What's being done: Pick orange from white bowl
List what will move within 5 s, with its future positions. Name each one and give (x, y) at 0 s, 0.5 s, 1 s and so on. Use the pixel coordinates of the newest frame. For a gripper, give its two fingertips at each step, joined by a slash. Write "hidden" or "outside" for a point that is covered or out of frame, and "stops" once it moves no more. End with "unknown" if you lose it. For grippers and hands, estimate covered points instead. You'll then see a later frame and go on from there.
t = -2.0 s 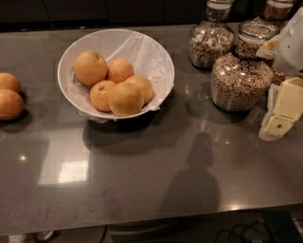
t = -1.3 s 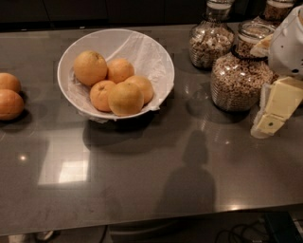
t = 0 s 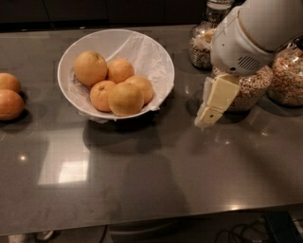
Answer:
robot gripper with cream fingers: (200, 125)/(196, 42) (177, 119)/(174, 40) (170, 117)/(168, 38) (146, 110)/(144, 31) (123, 101)/(121, 22) (108, 96)/(106, 19) (104, 94)/(105, 16) (97, 85)/(102, 11) (93, 82)/(103, 14) (91, 82)/(104, 18) (90, 83)/(104, 23)

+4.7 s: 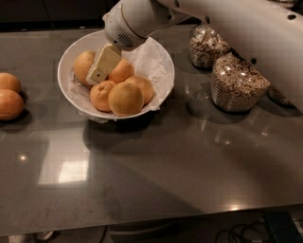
robot gripper with cream fingers: (91, 83)/(104, 19) (90, 83)/(104, 26) (88, 84)/(103, 33) (87, 85)/(102, 38) (85, 84)/(99, 40) (84, 83)/(97, 43) (83, 85)/(96, 45) (82, 86)/(95, 48) (82, 85)/(94, 50) (83, 83)/(94, 51) (86, 80)/(97, 47)

